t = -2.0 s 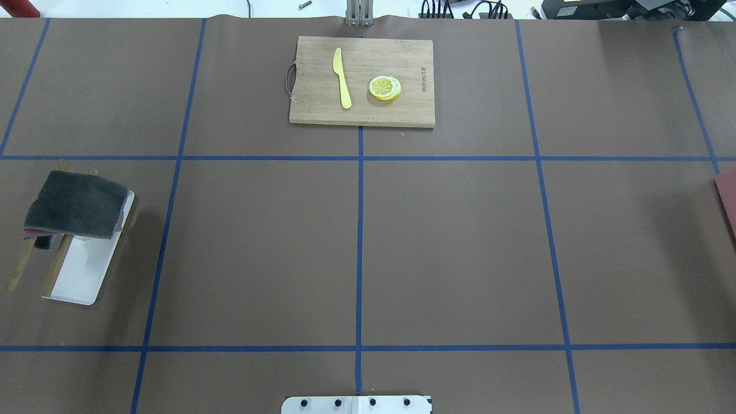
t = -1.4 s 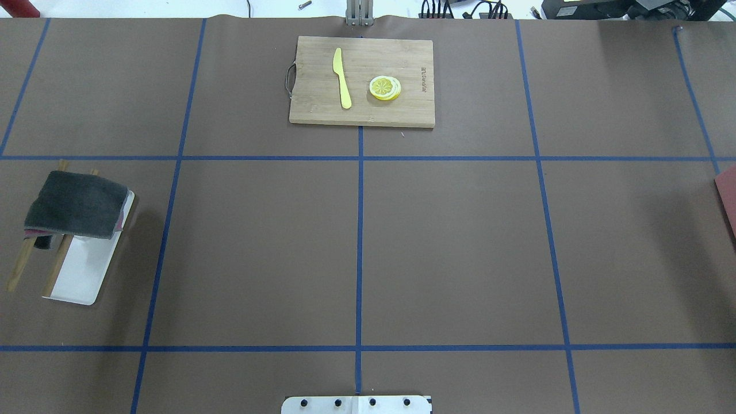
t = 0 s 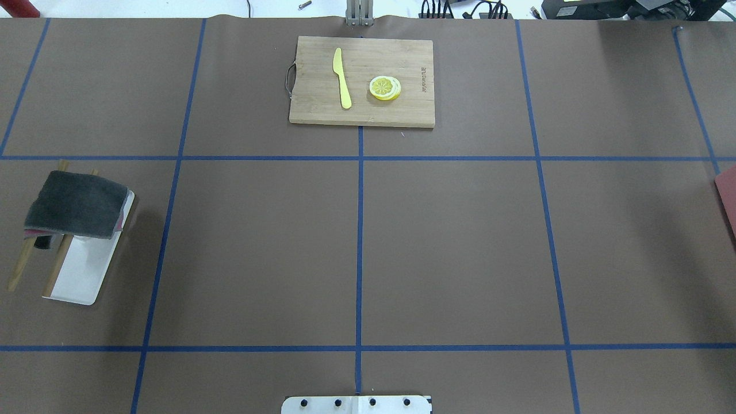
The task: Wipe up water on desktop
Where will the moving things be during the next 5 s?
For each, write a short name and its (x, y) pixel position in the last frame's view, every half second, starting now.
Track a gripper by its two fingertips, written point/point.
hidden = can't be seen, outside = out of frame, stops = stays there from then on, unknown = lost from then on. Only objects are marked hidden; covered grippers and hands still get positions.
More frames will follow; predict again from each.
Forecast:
grey and pink cloth: (76, 207) (76, 207) (76, 207) (76, 207) (76, 207) (76, 207) (76, 207) (76, 207) (77, 207) (74, 199) (69, 190)
robot's left gripper: outside outside outside outside/(6, 167) (1, 182)/(36, 186) (26, 188)/(44, 190) (33, 190)/(45, 192) (36, 191)/(49, 194) (43, 189)/(55, 191) (48, 190)/(49, 190) (43, 181)/(44, 182)

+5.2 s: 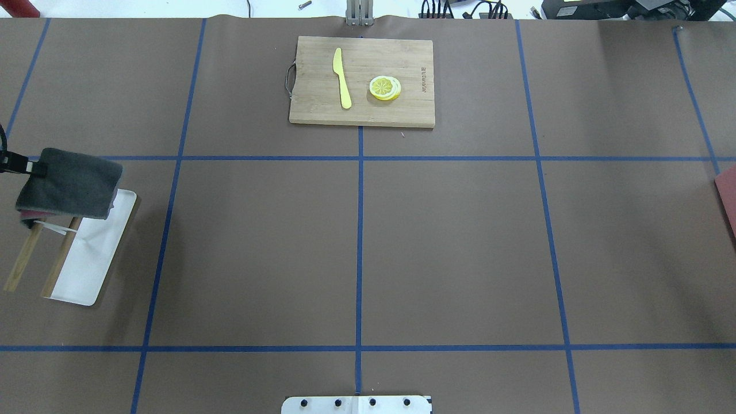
grey and pink cloth: (68, 186) (96, 144) (173, 142) (254, 166) (316, 195) (342, 208) (359, 214) (366, 216) (371, 221) (371, 221) (388, 227)
robot's left gripper: (42, 169)/(43, 170) (72, 128)/(73, 128) (152, 120)/(153, 120) (244, 149)/(245, 150) (309, 183)/(310, 184) (335, 195)/(336, 195) (351, 199)/(352, 200) (362, 201)/(363, 202) (367, 206)/(368, 207) stops
robot's right gripper: outside (730, 138)/outside (626, 136)/(661, 106) (538, 158)/(559, 116) (481, 191)/(491, 141) (446, 214)/(453, 161) (421, 226)/(428, 173) (409, 234)/(415, 183) (409, 225)/(413, 193) (415, 209)/(416, 208) (419, 208)/(419, 207)

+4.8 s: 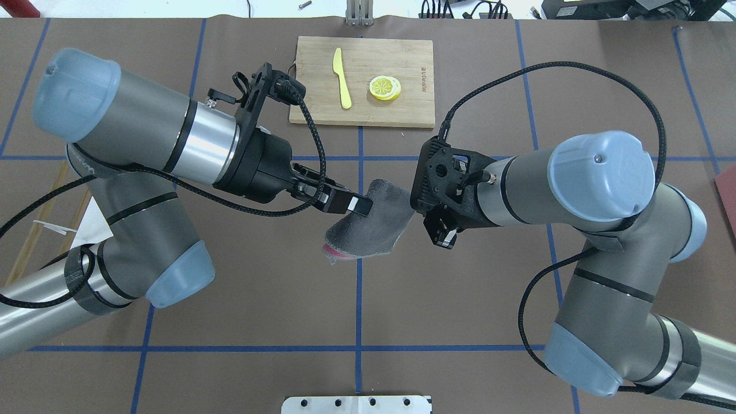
grey and pink cloth: (371, 221) (402, 228) (406, 203) (452, 179) (498, 156) (519, 145) (519, 149) (521, 187) (522, 226) (529, 248) (513, 266)
robot's left gripper: (367, 207)/(368, 207) (352, 193)/(369, 206) (291, 131)/(321, 144) (208, 59)/(243, 66) (98, 29)/(139, 43) outside outside outside outside stops
robot's right gripper: (418, 209)/(418, 208) (422, 203)/(423, 202) (447, 170)/(448, 168) (483, 133)/(484, 132) (533, 119)/(535, 119) (545, 123)/(546, 122) (545, 124)/(546, 123) (534, 142)/(535, 141) (557, 211)/(558, 210) (592, 250)/(593, 249) (547, 281)/(548, 280)

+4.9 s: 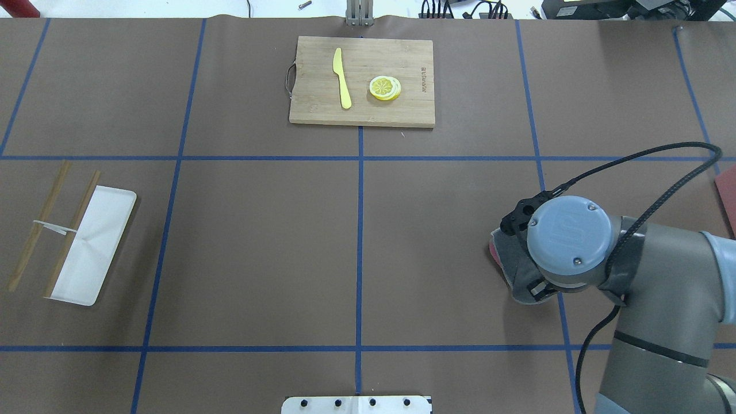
grey and pink cloth: (527, 265) (451, 270) (375, 279) (385, 287) (456, 293) (547, 303) (542, 310) (463, 321) (381, 332) (434, 321) (493, 314)
robot's right gripper: (564, 280)/(565, 279) (445, 281)/(446, 281) (334, 293)/(335, 293) (377, 301)/(378, 301) (507, 311)/(508, 310) (648, 319)/(649, 318) (559, 310)/(560, 309) (411, 323)/(412, 322) (322, 317)/(324, 317) (400, 309)/(401, 308) (531, 314)/(533, 314)

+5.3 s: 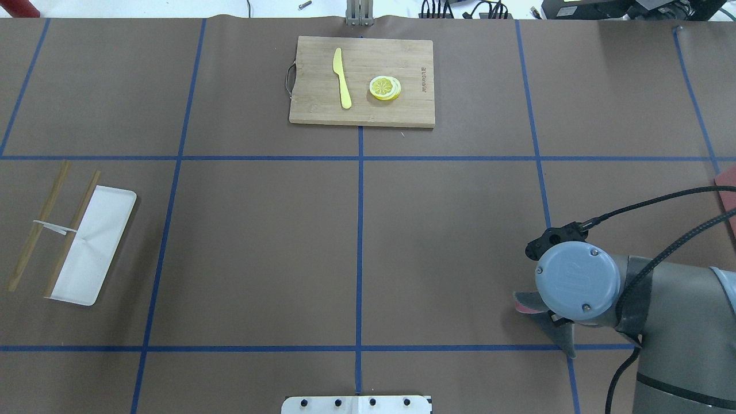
grey and pink cloth: (552, 316) (562, 307) (510, 217) (672, 150) hidden hidden hidden hidden hidden hidden hidden
robot's right gripper: (593, 310)/(594, 310) (597, 293)/(599, 292) (574, 210)/(576, 209) (731, 134)/(732, 133) outside outside outside outside outside outside outside

